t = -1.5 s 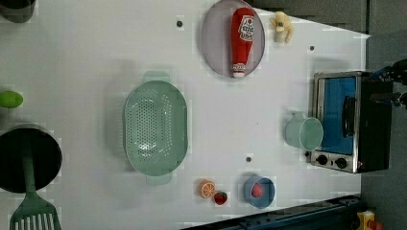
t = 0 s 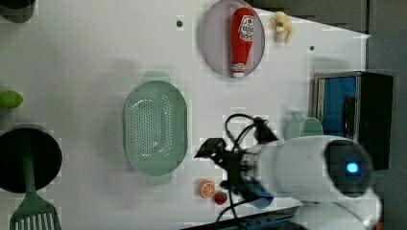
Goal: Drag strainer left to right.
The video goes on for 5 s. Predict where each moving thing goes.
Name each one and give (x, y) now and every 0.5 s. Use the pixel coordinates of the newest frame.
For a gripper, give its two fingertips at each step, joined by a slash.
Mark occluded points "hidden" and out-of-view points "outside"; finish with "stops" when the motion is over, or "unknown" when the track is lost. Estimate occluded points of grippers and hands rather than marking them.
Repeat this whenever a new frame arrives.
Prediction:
green oval strainer: (156, 128) (156, 128) (161, 130) (166, 134) (172, 134) (187, 132) (217, 126) (241, 123) (260, 121) (270, 120) (274, 121)
black robot gripper: (195, 157)/(220, 185) (174, 128)/(187, 161) (168, 123)/(174, 155) (171, 122)/(175, 152) (178, 119)/(182, 148) (194, 115)/(197, 144) (223, 112)/(223, 140) (244, 110)/(244, 136) (264, 107)/(264, 133) (273, 109)/(275, 134) (281, 112)/(289, 136)

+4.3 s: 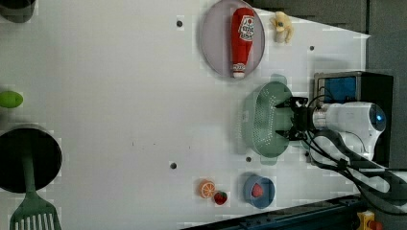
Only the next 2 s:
black robot gripper: (275, 106)/(275, 132) (271, 114)/(276, 137) (302, 110)/(316, 135) (373, 109)/(385, 142) (392, 124)/(405, 154)

